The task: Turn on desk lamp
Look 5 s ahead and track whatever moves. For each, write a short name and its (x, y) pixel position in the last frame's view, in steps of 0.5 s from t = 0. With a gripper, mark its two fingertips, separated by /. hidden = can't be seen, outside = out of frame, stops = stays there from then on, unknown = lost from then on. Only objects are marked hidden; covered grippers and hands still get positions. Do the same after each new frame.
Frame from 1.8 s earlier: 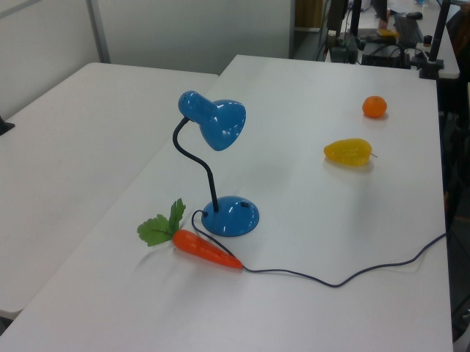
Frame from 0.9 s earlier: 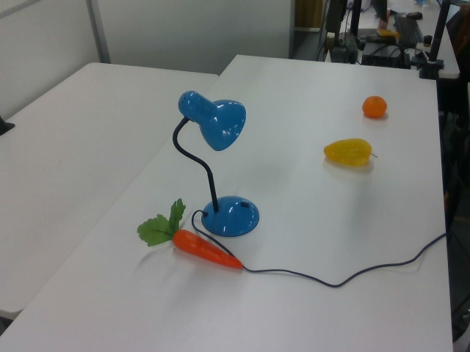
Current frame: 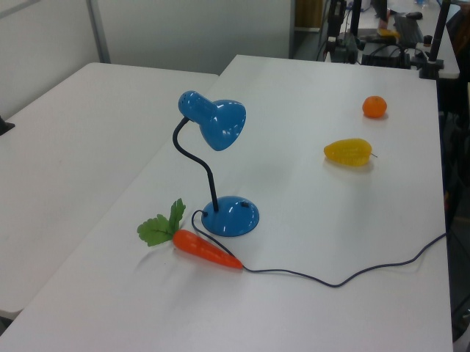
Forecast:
gripper: (330, 50)/(330, 52) (329, 55)/(329, 55) (319, 73)/(319, 73) (292, 111)/(292, 111) (275, 133)/(275, 133) (258, 160)/(258, 160) (245, 182)/(245, 182) (242, 194)/(242, 194) (245, 202)/(245, 202) stops

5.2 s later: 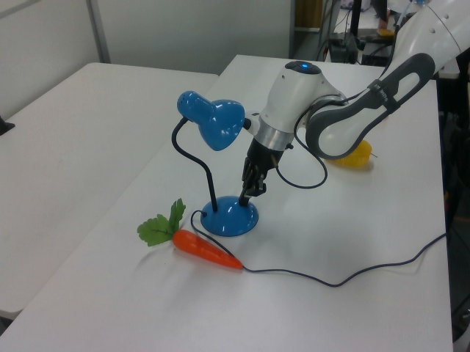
gripper: (242, 202)/(242, 202) (242, 202)/(242, 202) (241, 202)/(242, 202) (241, 202)/(241, 203) (241, 201)/(241, 201) (239, 188)/(240, 189) (273, 164)/(276, 169) (302, 119)/(310, 136) (328, 82)/(332, 97) (334, 59)/(328, 70) (332, 54)/(328, 64)

